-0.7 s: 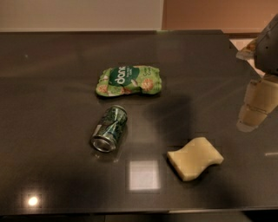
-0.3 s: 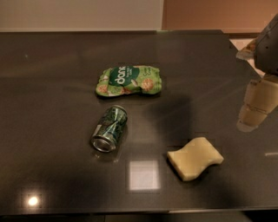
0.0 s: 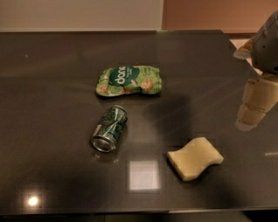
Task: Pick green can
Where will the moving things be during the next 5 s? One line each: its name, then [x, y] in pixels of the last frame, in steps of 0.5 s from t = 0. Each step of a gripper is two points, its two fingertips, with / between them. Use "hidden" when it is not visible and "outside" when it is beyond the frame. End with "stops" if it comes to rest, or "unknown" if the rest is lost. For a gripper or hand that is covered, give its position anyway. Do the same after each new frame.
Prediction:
robot gripper: [235, 56]/[243, 128] [211, 57]/[225, 124] [190, 59]/[208, 121] [170, 63]/[194, 121] [154, 70]/[182, 122] [144, 76]/[175, 124] [133, 82]/[167, 126] [119, 86]/[158, 128] [104, 93]/[149, 132] [90, 102]/[143, 136] [85, 114]/[138, 140]

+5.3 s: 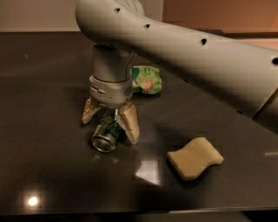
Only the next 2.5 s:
green can: [109, 129] [109, 129] [108, 122] [105, 108] [99, 90] [94, 81]
robot gripper: [84, 122]/[134, 143] [92, 131]/[121, 142] [92, 122]/[120, 134] [89, 108]/[118, 121] [83, 88]/[113, 103] [77, 77]/[108, 93]

